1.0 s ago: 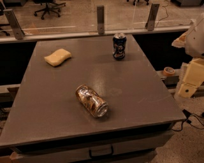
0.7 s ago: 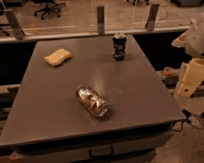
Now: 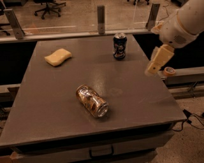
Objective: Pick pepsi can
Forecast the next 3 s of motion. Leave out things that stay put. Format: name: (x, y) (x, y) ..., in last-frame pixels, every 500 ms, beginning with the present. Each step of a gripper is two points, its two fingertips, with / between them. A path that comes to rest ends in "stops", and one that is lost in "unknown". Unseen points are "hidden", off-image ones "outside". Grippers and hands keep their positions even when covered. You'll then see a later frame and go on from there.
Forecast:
blue Pepsi can: (120, 46) (120, 46) (120, 46) (120, 46) (113, 47) (103, 47) (93, 47)
robot gripper: (150, 75)/(146, 72) (125, 61)/(122, 58) (111, 51)/(112, 46) (110, 50)/(112, 45) (103, 49)/(106, 44) (94, 48)/(96, 42) (85, 47)/(87, 41)

